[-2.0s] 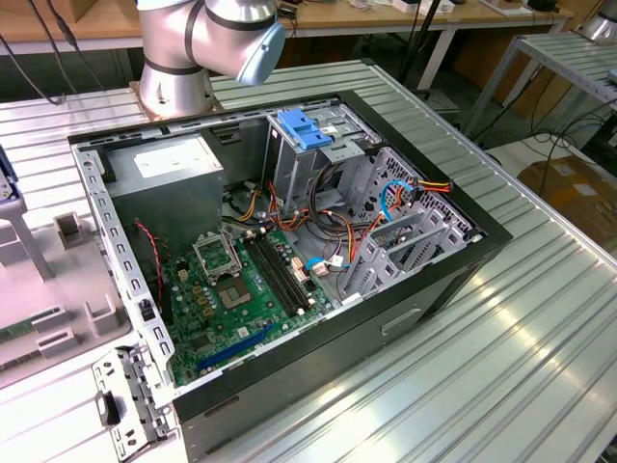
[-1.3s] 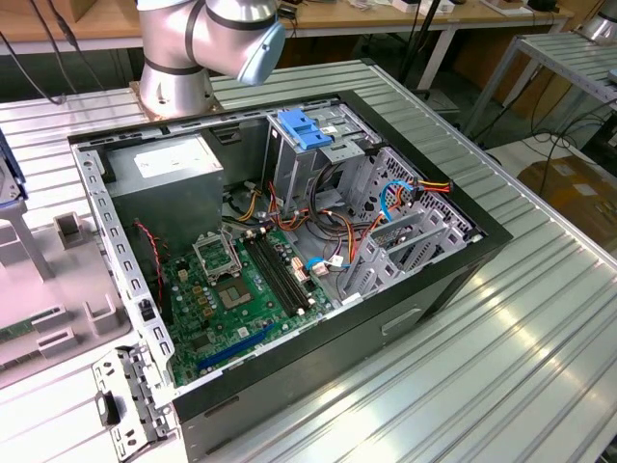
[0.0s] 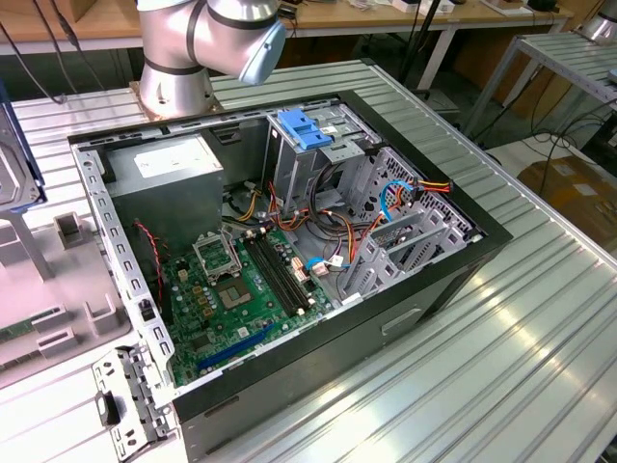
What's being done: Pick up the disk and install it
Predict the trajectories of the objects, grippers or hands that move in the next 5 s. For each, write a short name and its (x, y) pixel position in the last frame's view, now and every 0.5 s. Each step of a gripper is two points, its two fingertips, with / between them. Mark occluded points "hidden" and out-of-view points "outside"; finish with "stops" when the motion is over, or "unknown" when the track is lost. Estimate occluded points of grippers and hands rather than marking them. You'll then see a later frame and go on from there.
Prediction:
hard disk in blue caddy: (5, 160) (6, 156) (7, 152) (8, 149) (9, 147) (10, 145) (12, 145) (14, 145) (17, 146) (21, 147) (25, 149)

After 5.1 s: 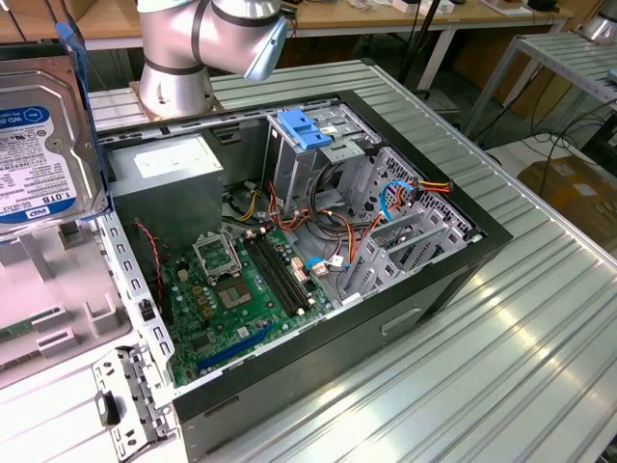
hard disk in blue caddy: (26, 150) (32, 151) (38, 153) (44, 155) (50, 157) (56, 158) (62, 160) (68, 161) (74, 163) (80, 164) (86, 165)
gripper: outside outside outside outside/(7, 163) (6, 139)/(14, 165) (13, 141)/(21, 168) (22, 144)/(31, 170) (31, 146)/(41, 172) (40, 148)/(50, 175) (49, 149)/(60, 176) (57, 151)/(68, 177)

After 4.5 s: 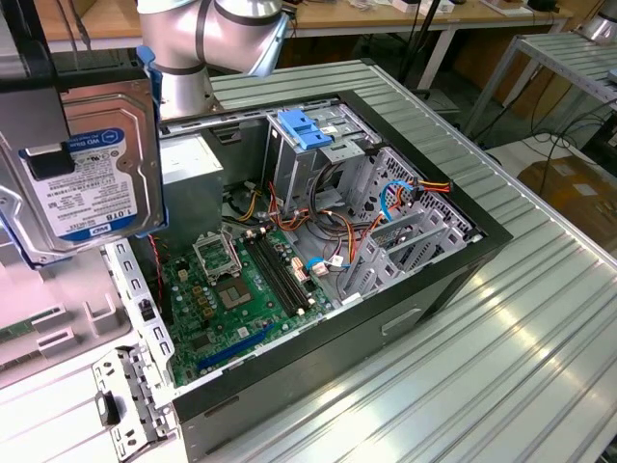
hard disk in blue caddy: (80, 164) (86, 165) (98, 167) (119, 169) (140, 171) (161, 173) (179, 175) (185, 175) (192, 177) (200, 178) (207, 179)
gripper: (49, 149)/(60, 176) (57, 151)/(68, 177) (73, 153)/(84, 180) (138, 159)/(152, 185) (145, 159)/(160, 186) (154, 160)/(168, 186) (161, 161)/(176, 187) (168, 162)/(183, 188) (174, 163)/(190, 189) (182, 163)/(197, 189) (189, 165)/(205, 190)

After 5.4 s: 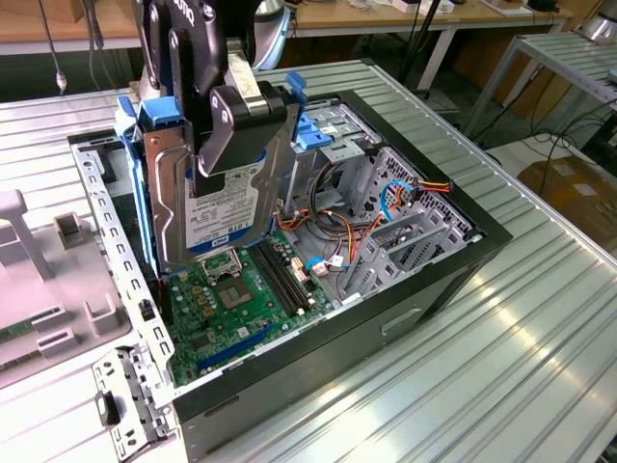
hard disk in blue caddy: (213, 180) (222, 181) (232, 182) (242, 183) (251, 184) (260, 184) (269, 185) (279, 185) (288, 185) (297, 185) (305, 184)
gripper: (196, 165)/(212, 191) (204, 166)/(221, 192) (212, 167)/(229, 193) (222, 168)/(239, 194) (229, 168)/(246, 194) (238, 168)/(256, 194) (245, 169)/(263, 194) (254, 169)/(272, 194) (265, 169)/(284, 194) (273, 169)/(291, 194) (281, 169)/(300, 193)

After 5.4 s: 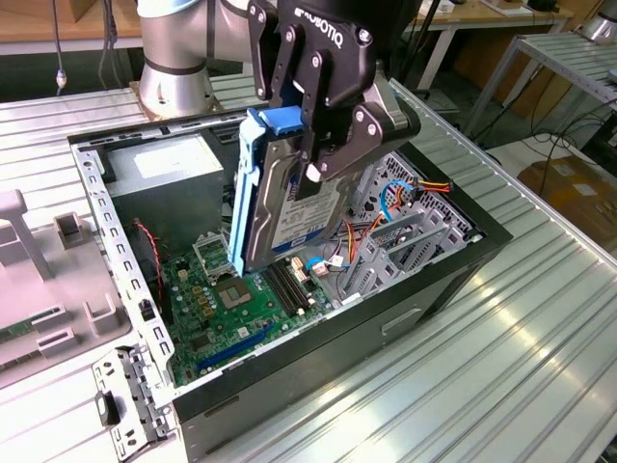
hard disk in blue caddy: (311, 183) (323, 184) (334, 184) (343, 187) (350, 189) (364, 192) (377, 194) (390, 195) (400, 195) (410, 195) (422, 195)
gripper: (287, 168)/(306, 193) (296, 168)/(315, 192) (310, 169)/(330, 193) (319, 174)/(338, 198) (322, 176)/(341, 200) (338, 178)/(358, 202) (351, 179)/(371, 203) (364, 180)/(384, 204) (373, 180)/(393, 203) (383, 179)/(403, 203) (394, 179)/(414, 202)

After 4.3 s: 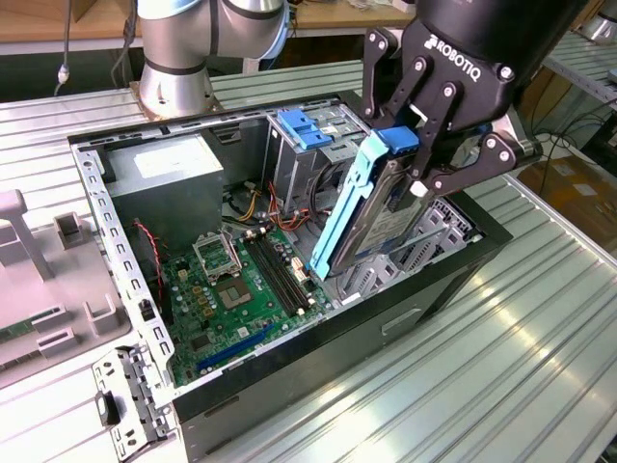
hard disk in blue caddy: (406, 195) (417, 195) (428, 195) (437, 195) (446, 196) (460, 197) (472, 198) (485, 195) (491, 187) (496, 178) (493, 172)
gripper: (379, 179)/(399, 203) (388, 179)/(408, 203) (400, 179)/(421, 202) (412, 180)/(432, 202) (420, 180)/(441, 203) (434, 182)/(455, 204) (445, 182)/(466, 205) (455, 181)/(477, 203) (465, 175)/(486, 197) (472, 167)/(493, 187) (472, 158)/(492, 178)

